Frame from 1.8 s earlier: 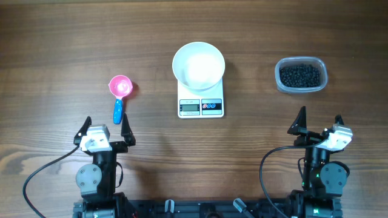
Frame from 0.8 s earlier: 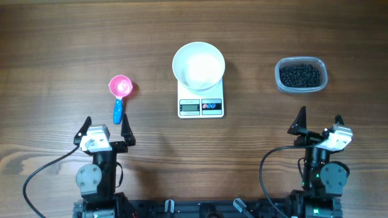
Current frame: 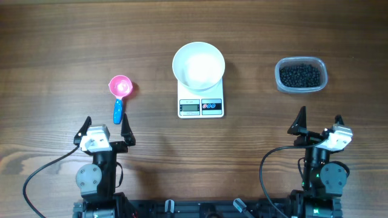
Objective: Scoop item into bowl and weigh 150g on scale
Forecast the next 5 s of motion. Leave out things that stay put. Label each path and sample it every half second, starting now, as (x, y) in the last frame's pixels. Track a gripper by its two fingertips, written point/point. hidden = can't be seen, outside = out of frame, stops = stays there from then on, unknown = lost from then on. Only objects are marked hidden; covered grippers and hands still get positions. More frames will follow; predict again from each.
pink scoop with blue handle: (120, 96) (120, 96) (120, 96) (120, 96) (120, 96) (120, 96) (124, 91) (132, 43) (158, 36) (188, 42) (235, 47)
robot's left gripper: (91, 117)/(124, 115) (91, 117)/(124, 115) (84, 113)/(119, 110) (88, 75)/(122, 73) (100, 77)/(121, 71) (106, 84)/(121, 80) (116, 86)/(117, 85) (102, 36)/(102, 36) (176, 45)/(176, 44) (183, 49)/(183, 49) (174, 53)/(186, 39)
robot's right gripper: (304, 107)/(337, 115) (304, 107)/(338, 115) (288, 106)/(322, 105) (278, 76)/(310, 71) (273, 70)/(301, 70) (274, 70)/(301, 71) (274, 70)/(301, 71) (265, 49)/(285, 51) (197, 48)/(206, 48) (199, 51)/(201, 51) (229, 51)/(230, 52)

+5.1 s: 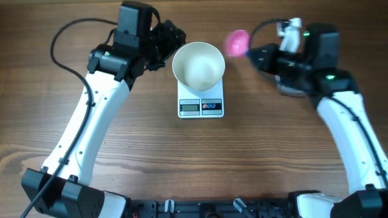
pink scoop with blue handle: (246, 48) (311, 52) (312, 53) (312, 53) (312, 53) (312, 53) (312, 51) (317, 38) (326, 17) (319, 27) (315, 31)
robot's left gripper: (166, 49)/(185, 33) (167, 59)/(177, 56) (201, 113)/(201, 113) (206, 105)/(206, 105) (206, 104)/(206, 104) (206, 106)/(206, 106) (201, 98)/(203, 98) (120, 65)/(149, 62) (117, 63)/(148, 60) (152, 99)/(176, 111) (159, 112)/(186, 124)
robot's right gripper: (253, 52)/(254, 53) (307, 56)/(308, 56) (308, 56)/(309, 56) (308, 56)/(309, 56) (308, 56)/(309, 56) (308, 56)/(309, 56) (308, 57)/(308, 57) (313, 34)/(313, 34) (321, 22)/(322, 22) (313, 34)/(313, 34) (310, 36)/(310, 36)

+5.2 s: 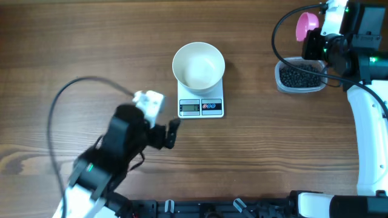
pink scoop with blue handle: (314, 32) (313, 33) (313, 33) (317, 41) (323, 56) (321, 73) (310, 75) (287, 67) (265, 60) (242, 52) (237, 48)
robot's left gripper: (149, 108)/(179, 120) (164, 115)/(188, 131) (158, 114)/(184, 127) stops
robot's right gripper: (309, 37)/(310, 37) (308, 38)/(309, 38) (308, 38)/(309, 38) (307, 42)/(308, 42) (319, 59)/(320, 59) (321, 73)/(321, 73) (305, 77)/(306, 77) (309, 77)/(309, 77) (322, 72)/(322, 73) (247, 54)/(247, 54) (210, 65)/(211, 64)

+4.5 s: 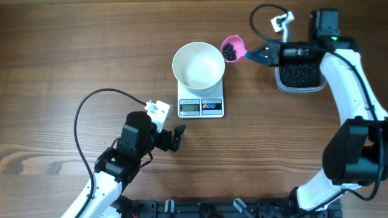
pink scoop with blue handle: (242, 52) (237, 48) (232, 43) (300, 70) (311, 75) (309, 76) (314, 77) (298, 72) (255, 58) (213, 68) (224, 48)
robot's right gripper: (247, 54)/(247, 54) (210, 65)/(211, 64) (234, 49)/(234, 49) (311, 75)/(311, 75) (311, 75)/(312, 75) (305, 79)/(305, 79) (304, 76)/(304, 76) (329, 78)/(329, 78) (264, 61)/(264, 61) (217, 69)/(217, 69) (220, 56)/(220, 55)

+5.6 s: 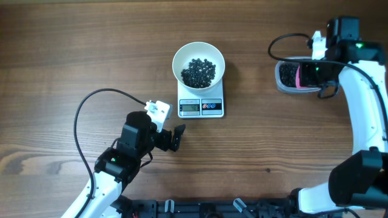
pink scoop with blue handle: (306, 77) (298, 75) (310, 76) (295, 69) hidden hidden (281, 37) (297, 59) (309, 71) (316, 75) (309, 75)
robot's right gripper: (306, 79)/(307, 79) (294, 79)/(294, 79) (308, 78)/(309, 78) (311, 73)/(311, 73) (241, 48)/(242, 48) (212, 58)/(213, 57) (278, 42)/(279, 42) (301, 68)/(302, 68) (316, 71)/(317, 71) (312, 76)/(313, 76) (298, 78)/(298, 78)

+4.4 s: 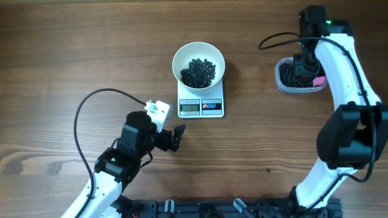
pink scoop with blue handle: (317, 74) (311, 75) (304, 76) (299, 76) (302, 75) (308, 72) (280, 56) hidden hidden hidden hidden
robot's right gripper: (314, 75)/(315, 75) (298, 77)/(299, 77) (303, 75)/(303, 75) (295, 78)/(295, 78) (301, 79)/(301, 79) (315, 82)/(315, 83) (291, 62)/(291, 62) (229, 59)/(229, 59) (208, 67)/(208, 67) (218, 55)/(219, 55) (314, 69)/(315, 69)

